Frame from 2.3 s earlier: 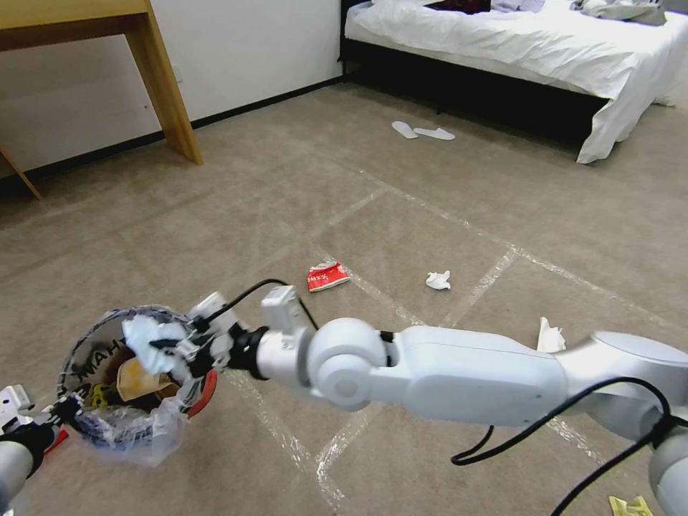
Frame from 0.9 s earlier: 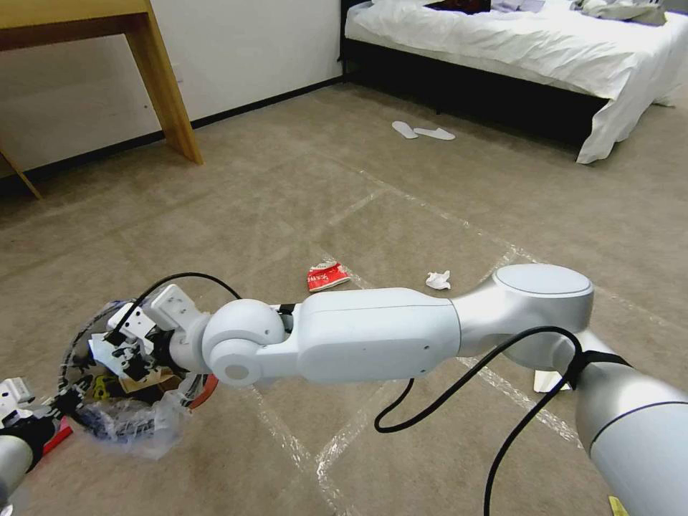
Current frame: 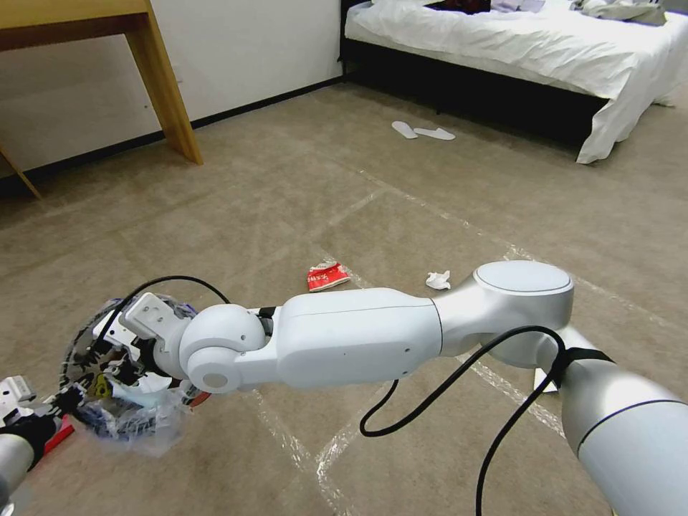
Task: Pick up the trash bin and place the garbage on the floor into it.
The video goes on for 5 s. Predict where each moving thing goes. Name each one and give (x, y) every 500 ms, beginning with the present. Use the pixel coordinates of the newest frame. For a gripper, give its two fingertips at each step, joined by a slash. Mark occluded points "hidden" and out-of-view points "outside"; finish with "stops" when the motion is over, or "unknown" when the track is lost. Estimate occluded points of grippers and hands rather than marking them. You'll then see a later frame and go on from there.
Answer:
long white paper towel: (553, 356) (553, 356) hidden (553, 356) (553, 356) hidden hidden (579, 393) (590, 414) (593, 421) (593, 421)
crumpled white tissue: (437, 281) (437, 281) (437, 281) (437, 281) (437, 281) (439, 283) (440, 286) (444, 299) (450, 317) (451, 322) (451, 322)
robot's right gripper: (124, 344)/(104, 366) (144, 285)/(94, 326) (267, 112)/(208, 109) (554, 123)/(505, 113) (614, 211)/(548, 206) (577, 245)/(515, 240) (562, 250)/(503, 245) (554, 251)/(495, 248) (546, 251)/(489, 247) (540, 252)/(484, 248) (541, 261)/(487, 254)

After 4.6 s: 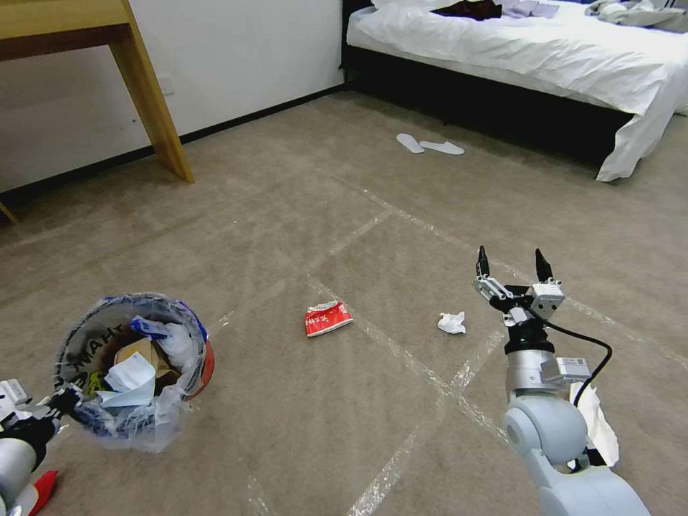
trash bin with plastic liner: (133, 369) (134, 373) (138, 371) (140, 372) (137, 375) (136, 376) (136, 376) (136, 377) (142, 377) (146, 378) (150, 379)
light blue face mask: (129, 381) (130, 385) (133, 383) (134, 383) (132, 385) (131, 386) (131, 387) (131, 388) (137, 388) (141, 389) (144, 391)
long white paper towel: (593, 421) (593, 421) (593, 421) (593, 421) (593, 421) (593, 417) (592, 406) (591, 395) (509, 279) (376, 243) (222, 277)
robot's left gripper: (84, 376)/(84, 376) (86, 380)/(86, 380) (90, 379)/(90, 379) (94, 378)/(94, 378) (90, 380)/(91, 380) (90, 382)/(90, 382) (86, 384)/(86, 384) (89, 384)/(89, 384) (94, 383)/(94, 383) (102, 386)/(102, 386) (109, 386)/(109, 386)
robot's right gripper: (540, 253)/(484, 249) (551, 269)/(498, 258) (640, 354)/(582, 331) (625, 426)/(572, 405) (600, 431)/(553, 415) (604, 433)/(561, 418) (587, 433)/(571, 427) (582, 410)/(581, 410) (513, 275)/(513, 275) (303, 183)/(303, 183) (104, 277)/(103, 277)

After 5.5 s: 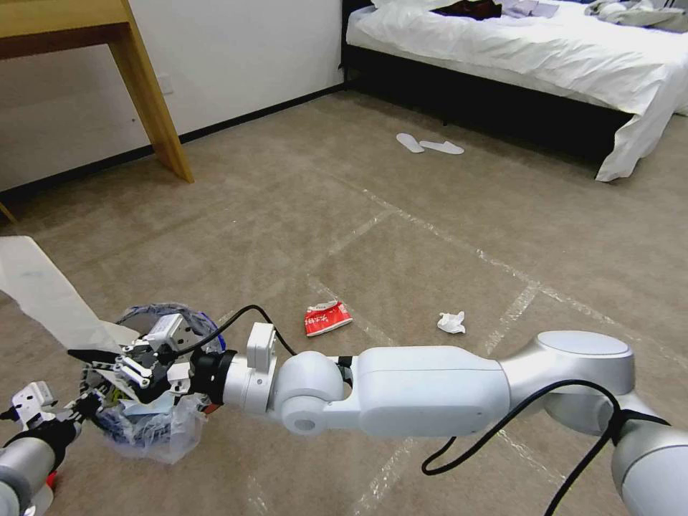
trash bin with plastic liner: (154, 379) (153, 378) (153, 377) (153, 377) (155, 377) (155, 379) (152, 373) (153, 369) (152, 366) stops
long white paper towel: (69, 312) (85, 318) (100, 324) (108, 330) (111, 343) (102, 367) (101, 366) (102, 363) stops
robot's left gripper: (109, 383)/(109, 383) (109, 381)/(109, 380) (108, 380)/(109, 380) (108, 382)/(109, 382) (109, 382)/(109, 382) (108, 384)/(109, 384) (102, 381)/(103, 381) (99, 374)/(99, 374) (101, 373)/(102, 373) (99, 371)/(99, 371) (96, 372)/(96, 372)
robot's right gripper: (81, 350)/(80, 350) (116, 357)/(116, 358) (128, 356)/(128, 356) (131, 356)/(131, 356) (139, 343)/(122, 364) (144, 324)/(105, 372) (190, 195)/(136, 225) (439, 102)/(394, 103) (560, 95)/(506, 94) (674, 200)/(601, 193) (595, 257)/(535, 252)

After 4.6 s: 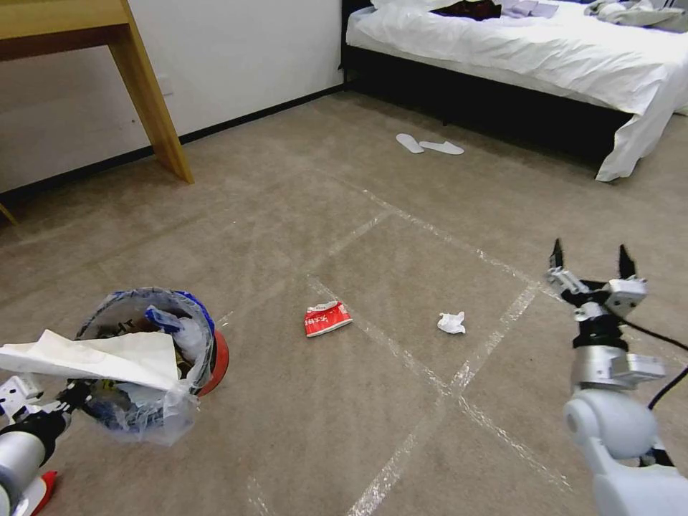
trash bin with plastic liner: (151, 363) (149, 365) (149, 367) (149, 370) (152, 373) (149, 375) (151, 374) (148, 375) (148, 377) (152, 377) (156, 378)
light blue face mask: (143, 385) (141, 386) (142, 389) (142, 391) (144, 395) (142, 397) (143, 396) (141, 397) (141, 398) (144, 399) (149, 399)
crumpled white tissue: (451, 322) (455, 335) (463, 363) (463, 363) (463, 363) hidden (463, 363) (463, 363) hidden (472, 305) (364, 232)
robot's left gripper: (99, 370)/(99, 370) (95, 373)/(96, 372) (98, 374)/(98, 374) (99, 377)/(99, 377) (102, 382)/(102, 381) (99, 385)/(99, 385) (100, 383)/(100, 383) (98, 384)/(98, 384) (98, 385)/(99, 385) (100, 385)/(101, 385) (107, 385)/(107, 385)
robot's right gripper: (654, 230)/(585, 222) (593, 256)/(534, 250) (586, 257)/(529, 249) (556, 327)/(509, 308) (492, 390)/(453, 371) (480, 380)/(444, 365) (476, 369)/(441, 355) (471, 368)/(454, 361) (462, 366)/(461, 366) (468, 340)/(467, 340) (359, 222)/(359, 222)

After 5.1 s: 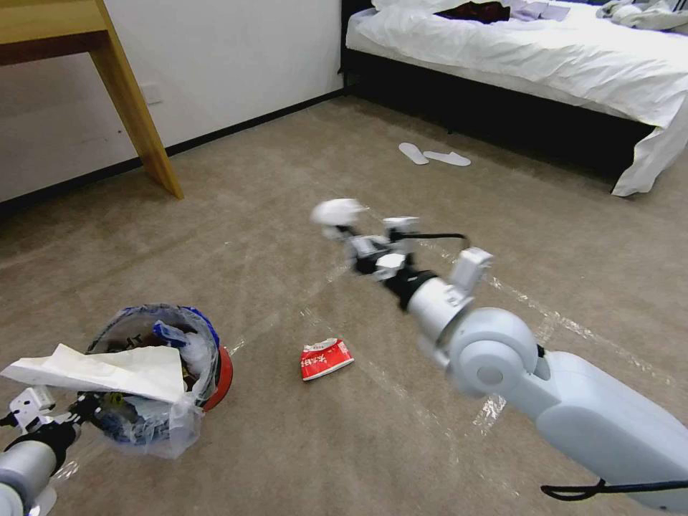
crumpled white tissue: (338, 214) (192, 292) (101, 344) (92, 367) (79, 392) (105, 382) (130, 372) (147, 364) (154, 360) stops
robot's right gripper: (323, 225)/(322, 225) (184, 310)/(184, 310) (116, 352)/(116, 353) (111, 364)/(111, 364) (99, 387)/(99, 388) (122, 387)/(122, 387) (148, 362)/(148, 362) (159, 346)/(159, 346) (164, 345)/(158, 351) (178, 333)/(148, 368) (189, 322)/(146, 369)

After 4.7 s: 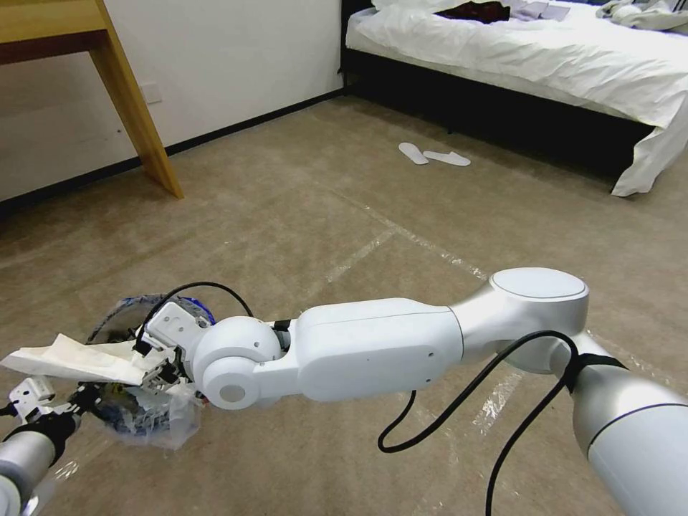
crumpled white tissue: (155, 360) (157, 355) (159, 350) (157, 350) (157, 348) (167, 356) (178, 365) stops
robot's left gripper: (108, 375)/(108, 375) (107, 375)/(107, 375) (108, 371)/(108, 371) (102, 372)/(102, 372) (97, 369)/(97, 369) (94, 375)/(94, 375) stops
robot's right gripper: (185, 329)/(149, 371) (189, 313)/(143, 359) (244, 162)/(184, 170) (486, 80)/(438, 69) (657, 131)/(591, 119) (586, 216)/(525, 209) (574, 224)/(513, 218) (558, 229)/(498, 225) (562, 224)/(501, 222) stops

